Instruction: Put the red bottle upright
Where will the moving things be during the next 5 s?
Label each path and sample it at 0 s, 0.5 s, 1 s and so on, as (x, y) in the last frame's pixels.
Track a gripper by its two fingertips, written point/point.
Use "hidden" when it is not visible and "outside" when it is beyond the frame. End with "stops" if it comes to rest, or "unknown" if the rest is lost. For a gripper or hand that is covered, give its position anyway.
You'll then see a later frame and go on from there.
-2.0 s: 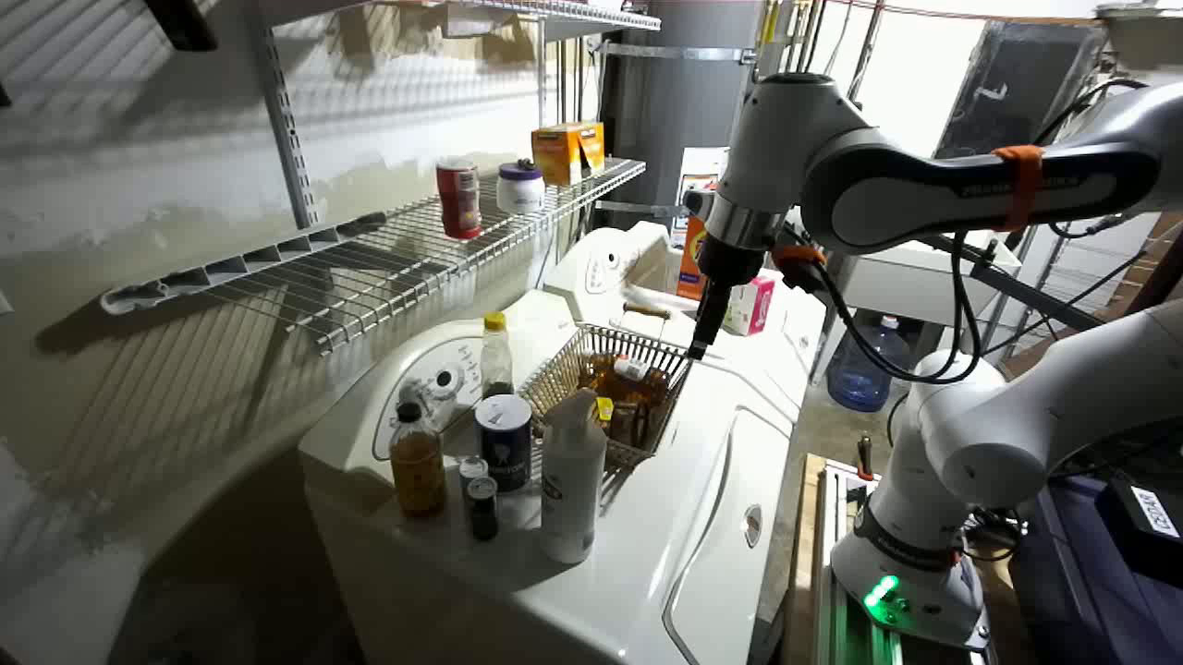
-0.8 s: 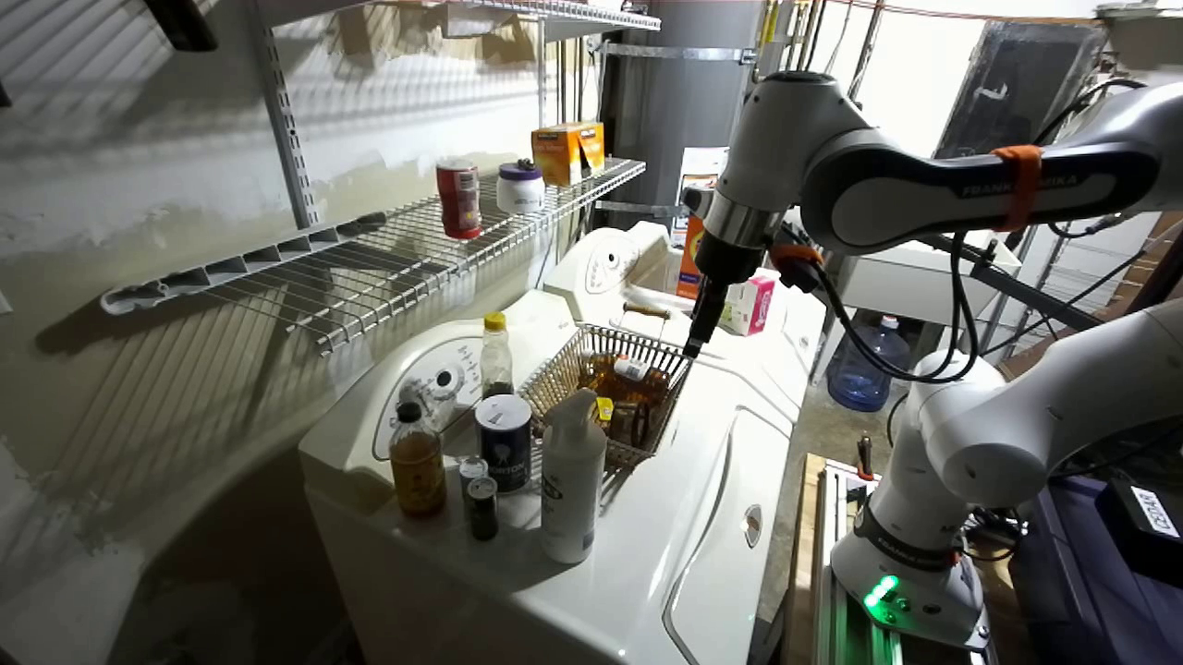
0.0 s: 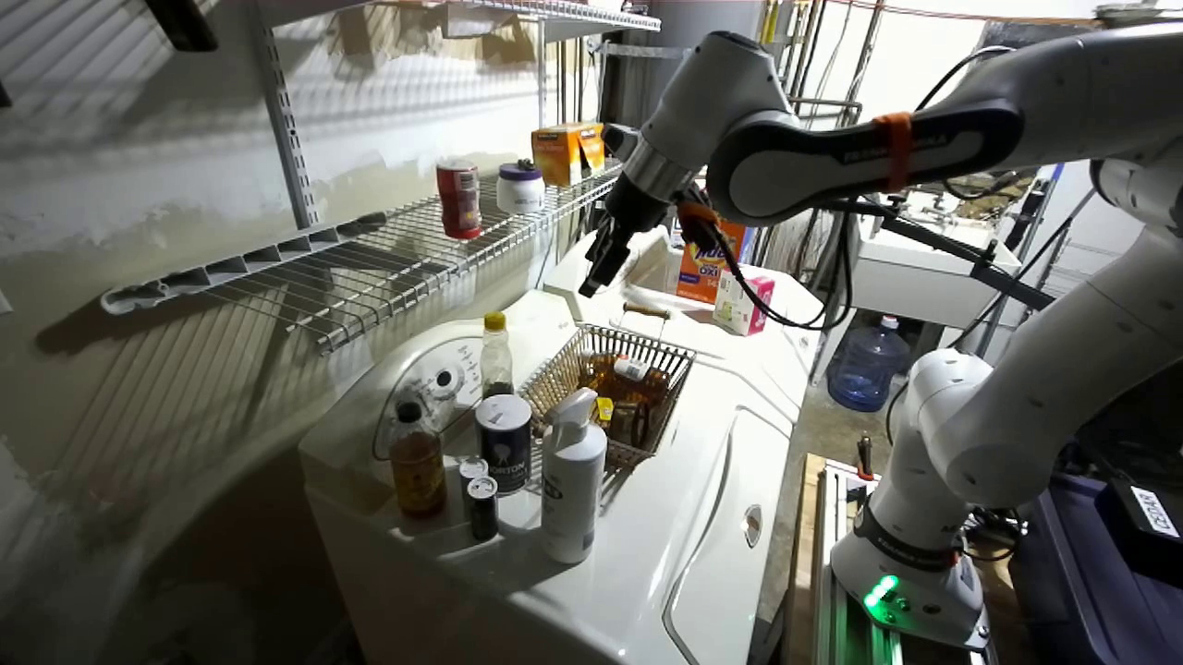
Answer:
gripper: (590, 260)/(584, 293) (542, 215)/(532, 246) (533, 202)/(522, 235) (533, 202)/(522, 235) (529, 212)/(517, 242) (500, 213)/(483, 239) (486, 195)/(465, 218) (488, 188)/(462, 208) (482, 196)/(456, 213) (473, 201)/(456, 212) (471, 196)/(457, 213)

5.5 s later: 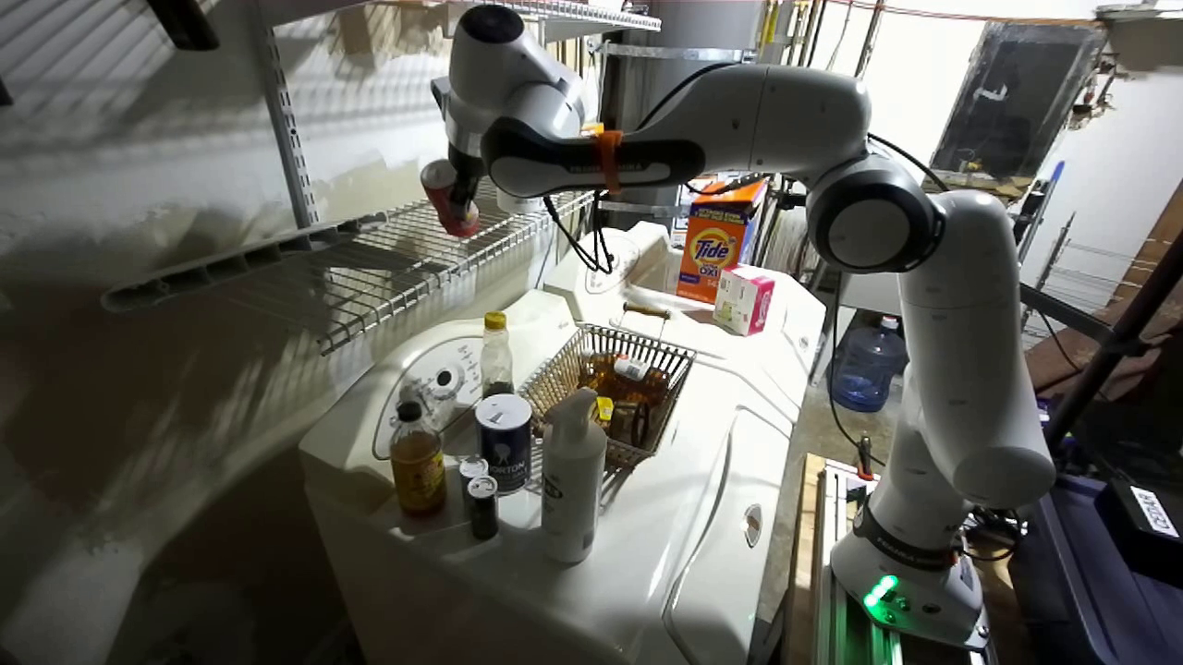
red bottle: (451, 198) (446, 208) (442, 219) stops
gripper: (470, 193)/(460, 216) (491, 207)/(489, 234) (495, 190)/(502, 227) (500, 160)/(504, 206) (511, 162)/(502, 202) (514, 179)/(496, 207) (516, 182)/(492, 207) (511, 193)/(472, 206) (487, 200)/(439, 198) (465, 206)/(416, 192) (472, 209)/(424, 199)

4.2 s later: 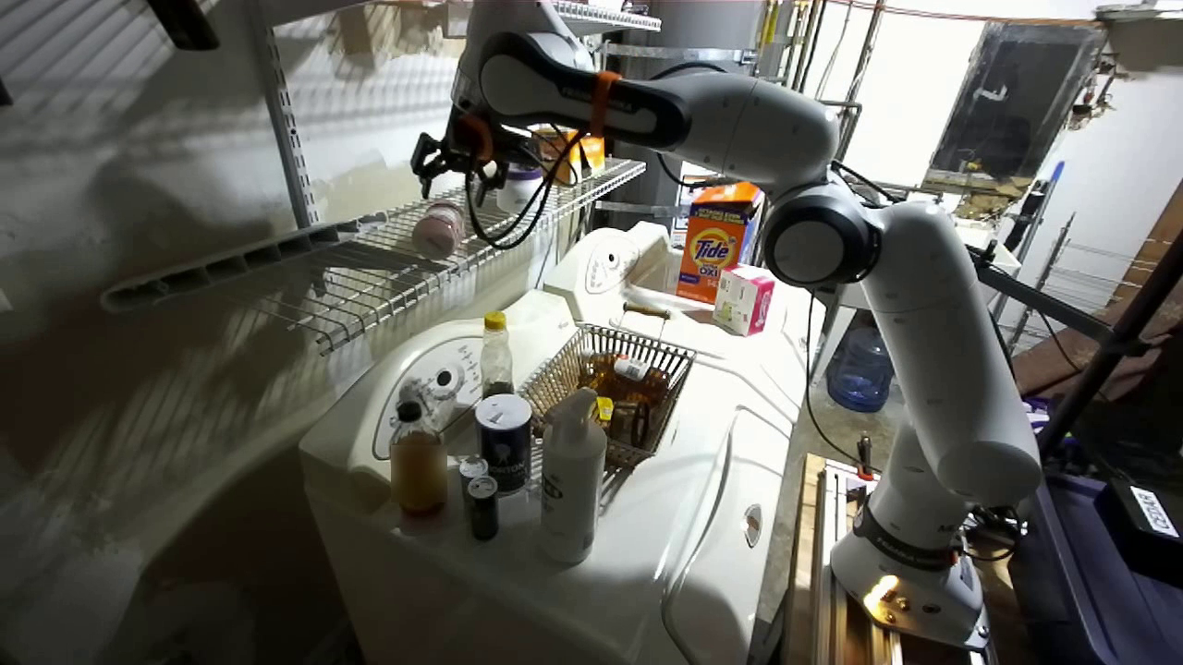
red bottle: (440, 227) (440, 227) (440, 227) (440, 227) (440, 227) (440, 227) (427, 203) (415, 197) (407, 193) (427, 190) (450, 188)
gripper: (477, 204)/(427, 196) (467, 208)/(418, 195) (476, 215)/(427, 206) (476, 217)/(428, 208) (473, 227)/(424, 217) (465, 229)/(425, 222) (449, 196)/(409, 188) (423, 177)/(386, 178) (409, 170)/(376, 176) (426, 160)/(397, 170) (448, 160)/(421, 171)

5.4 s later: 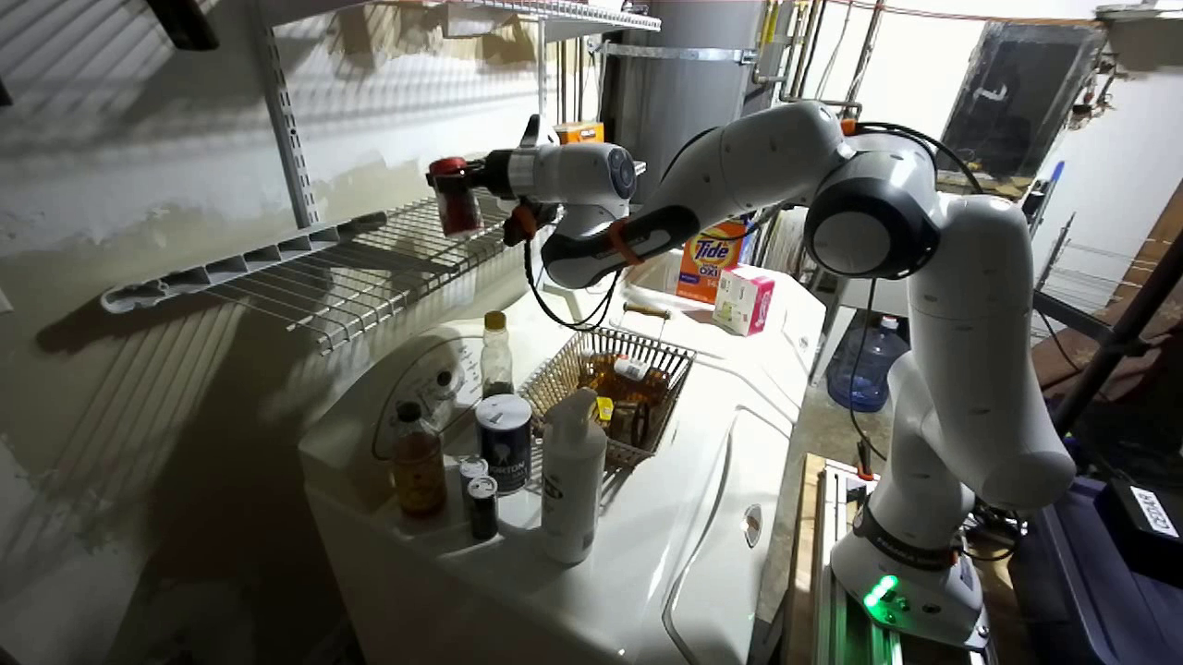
gripper: (455, 169)/(427, 180) (459, 171)/(430, 180) (457, 171)/(428, 184) (455, 173)/(426, 189) (452, 174)/(422, 189) (443, 173)/(413, 190) (442, 176)/(405, 199) (444, 169)/(406, 190) (443, 159)/(404, 178) (446, 157)/(406, 174) (447, 142)/(406, 153)

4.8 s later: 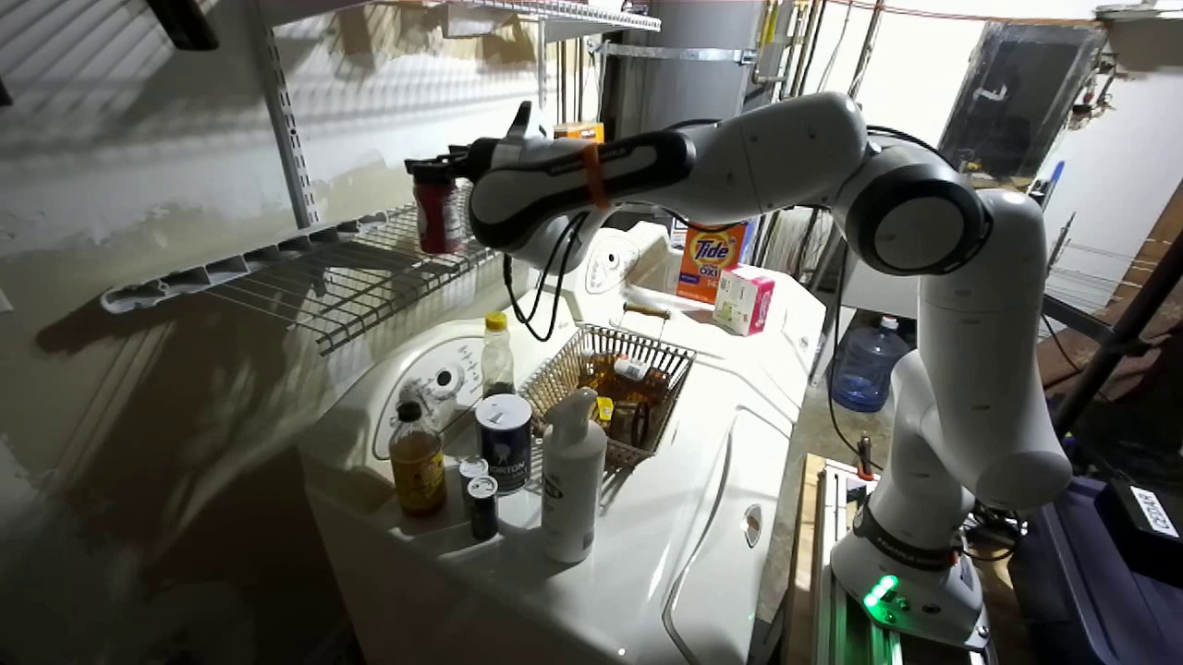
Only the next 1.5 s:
gripper: (448, 151)/(407, 165) (453, 132)/(414, 140) (469, 154)/(437, 160) (468, 134)/(437, 134)

